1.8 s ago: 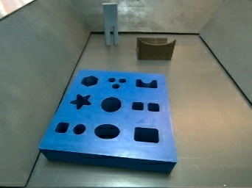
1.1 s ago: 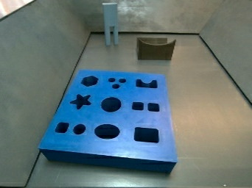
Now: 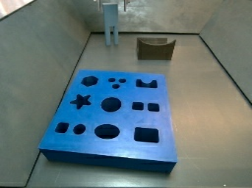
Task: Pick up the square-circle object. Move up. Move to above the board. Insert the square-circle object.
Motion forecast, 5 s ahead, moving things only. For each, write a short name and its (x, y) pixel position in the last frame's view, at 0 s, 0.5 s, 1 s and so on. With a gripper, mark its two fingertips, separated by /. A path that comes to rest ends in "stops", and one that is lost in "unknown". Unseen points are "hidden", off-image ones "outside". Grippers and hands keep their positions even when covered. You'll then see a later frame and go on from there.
gray-blue square-circle peg: (111, 22) (111, 22) (111, 22) (110, 21) (110, 18) (110, 11) (109, 5) (109, 3) (110, 3) (111, 4) (114, 6)
gripper: (124, 11)/(102, 11) (123, 14)/(101, 14) (117, 15)/(107, 15) (115, 15)/(106, 15) (116, 12)/(107, 12) outside outside outside outside outside outside

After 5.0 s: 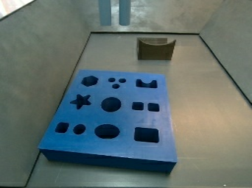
gray-blue square-circle peg: (114, 6) (93, 12) (68, 32) (55, 42) (53, 50) (53, 64) (50, 75) (54, 80) (58, 82) (59, 83) (61, 85)
gripper: outside outside (84, 17)/(51, 14) (72, 26)/(37, 22) (70, 45)/(39, 42) (70, 56)/(40, 53) (65, 71)/(37, 68) (69, 74)/(42, 71) (72, 74)/(46, 70) (74, 75)/(47, 71) (75, 75)/(49, 72)

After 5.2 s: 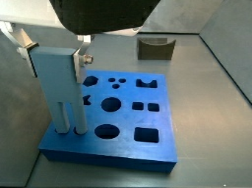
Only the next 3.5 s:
gray-blue square-circle peg: (61, 86) (59, 90) (57, 93) (56, 100) (55, 106) (57, 108) (63, 106) (65, 106)
gripper: (76, 78)/(50, 75) (72, 80)/(47, 76) (70, 85)/(45, 81) (68, 94)/(44, 91) (66, 100)/(42, 97) (68, 102)/(45, 100) (77, 100)/(54, 98) (72, 102)/(50, 100)

